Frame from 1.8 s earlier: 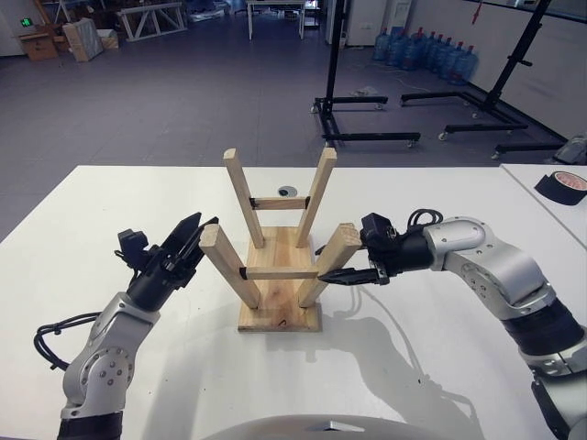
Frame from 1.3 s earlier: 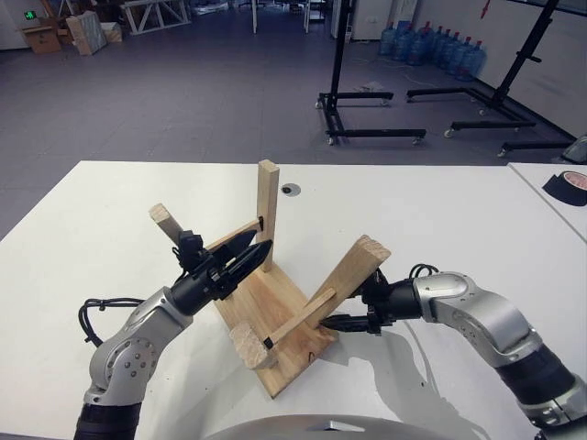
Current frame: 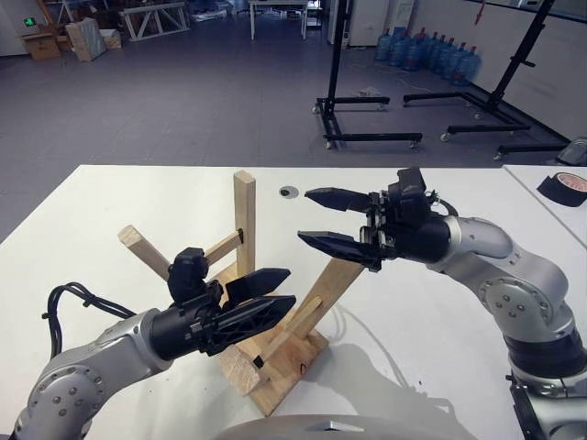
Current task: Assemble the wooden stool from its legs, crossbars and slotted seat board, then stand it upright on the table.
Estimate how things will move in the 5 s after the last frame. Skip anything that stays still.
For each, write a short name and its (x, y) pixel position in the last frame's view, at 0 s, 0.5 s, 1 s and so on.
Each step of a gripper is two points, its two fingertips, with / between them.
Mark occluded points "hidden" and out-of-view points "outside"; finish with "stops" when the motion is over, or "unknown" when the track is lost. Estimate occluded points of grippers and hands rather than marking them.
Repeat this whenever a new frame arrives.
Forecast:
wooden stool: (254, 302) (253, 301) (253, 300) (266, 254) (266, 254) (266, 254) (267, 252) (267, 247) (281, 287) (273, 295) (270, 273)
left gripper: (295, 298)/(291, 271) (250, 261)/(247, 231) (250, 256)/(247, 232) (269, 249)/(267, 219) (204, 257)/(197, 220) (212, 335)/(204, 296) (235, 313)/(220, 288) (236, 298)/(223, 281) (244, 312)/(230, 304) (236, 302)/(223, 296) (211, 288)/(197, 278)
right gripper: (297, 233)/(305, 193) (367, 226)/(371, 205) (298, 319)/(315, 301) (301, 240)/(318, 227) (317, 281)/(327, 258) (314, 290)/(325, 266) (306, 290)/(317, 269) (309, 288)/(317, 272) (331, 306)/(337, 293) (321, 289)/(328, 278) (314, 253)/(322, 250)

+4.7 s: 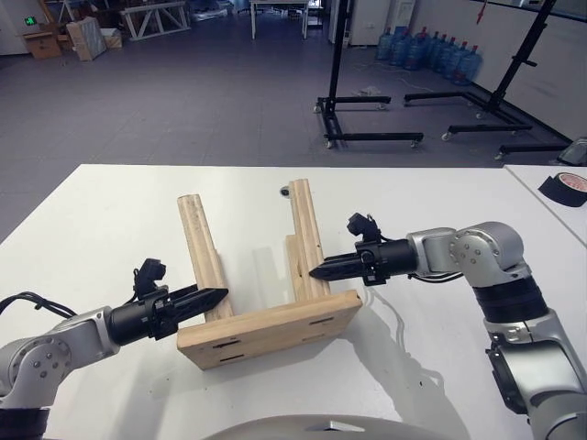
wooden stool: (264, 290) (273, 262) (286, 244) (286, 244) (286, 247) (287, 253) (301, 268) (322, 271) (341, 260) (316, 235) (291, 210)
left gripper: (228, 291)/(216, 285) (199, 287)/(185, 274) (203, 329)/(179, 294) (230, 321)/(209, 281) (244, 315)/(227, 283) (245, 313)/(231, 292) (244, 319)/(234, 296) (248, 295)/(237, 286) (256, 249)/(241, 265) (258, 204)/(246, 220) (260, 159)/(250, 175)
right gripper: (309, 273)/(317, 262) (317, 239)/(325, 241) (363, 223)/(372, 223) (355, 263)/(357, 248) (345, 288)/(344, 266) (342, 298)/(341, 277) (361, 317)/(364, 296) (395, 299)/(399, 291) (430, 249)/(435, 265) (388, 215)/(391, 229) (345, 181)/(347, 192)

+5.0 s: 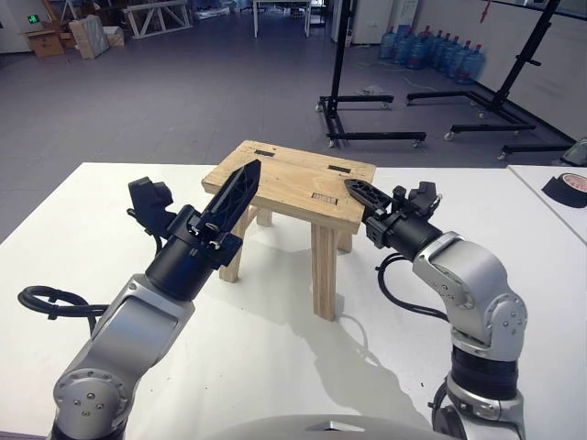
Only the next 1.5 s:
wooden stool: (291, 210) (291, 202) (291, 194) (291, 186)
left gripper: (260, 159)/(250, 175) (260, 154)/(251, 165) (261, 148)/(251, 155) (262, 143)/(251, 145)
right gripper: (345, 181)/(347, 192) (346, 163)/(364, 159) (347, 146)/(382, 126) (349, 129)/(400, 93)

